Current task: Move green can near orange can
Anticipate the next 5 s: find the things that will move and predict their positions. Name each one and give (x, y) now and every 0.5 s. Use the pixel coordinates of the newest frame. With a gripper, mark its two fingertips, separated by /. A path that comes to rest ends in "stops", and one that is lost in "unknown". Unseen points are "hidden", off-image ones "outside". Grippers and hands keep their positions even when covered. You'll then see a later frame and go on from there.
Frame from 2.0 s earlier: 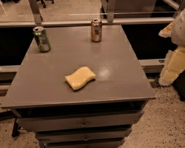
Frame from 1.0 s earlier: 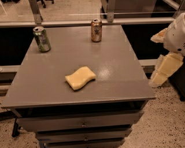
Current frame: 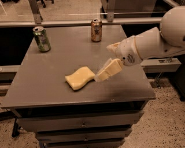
green can: (42, 39) (42, 39) (42, 39) (42, 39) (42, 39) (42, 39) (42, 39) (42, 39) (42, 39) (40, 40) (37, 41)
robot gripper: (97, 79)/(108, 48) (90, 77)/(103, 47) (84, 76)/(98, 45) (74, 74)/(89, 44) (55, 71)/(72, 43) (37, 68)/(56, 42) (29, 62)/(48, 38) (28, 58)/(48, 35) (28, 56)/(46, 33) (29, 55)/(44, 35) (33, 51)/(41, 39)

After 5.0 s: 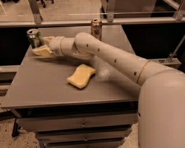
green can: (37, 41) (37, 41) (48, 43) (64, 47) (81, 51) (81, 51) (81, 51) (82, 51) (85, 51) (90, 47) (95, 43)
robot gripper: (33, 51)/(41, 39) (36, 48)/(42, 38) (48, 47)/(53, 39) (65, 47)/(69, 41) (82, 47)/(84, 43) (80, 47)/(83, 43) (81, 47)/(83, 43) (82, 48)/(86, 42) (86, 49)/(94, 39) (89, 52)/(110, 27) (89, 57)/(116, 26)

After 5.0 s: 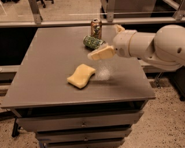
green can: (95, 43) (95, 43) (92, 46) (84, 52) (84, 53) (84, 53) (84, 53) (84, 53) (84, 53) (84, 52) (84, 51)
yellow sponge: (82, 76) (82, 76) (82, 76) (82, 76) (82, 76) (82, 76) (82, 76) (82, 76) (82, 76) (80, 73) (74, 69)
robot gripper: (89, 57)/(116, 26) (84, 66)/(110, 36) (94, 68)/(117, 37) (111, 67)/(133, 35) (107, 68)/(128, 36) (99, 69)/(121, 39) (90, 71)/(112, 43) (84, 67)/(106, 42) (80, 65)/(102, 43) (77, 62)/(98, 44) (79, 57)/(94, 45)

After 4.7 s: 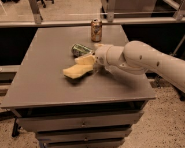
green can: (83, 52) (85, 51) (89, 48) (94, 45) (99, 42) (99, 43) (97, 45) (96, 45) (97, 44) (95, 46) (95, 46)
yellow sponge: (78, 70) (72, 69) (70, 68) stops
robot gripper: (76, 60)/(95, 45) (80, 55)/(93, 45) (85, 51)/(95, 42) (91, 48)/(100, 39) (96, 45)/(106, 36) (96, 46)/(104, 37) (95, 47)/(103, 38) (94, 47)/(102, 38) (93, 46)/(103, 37) (91, 53)/(113, 33) (97, 52)/(119, 30)

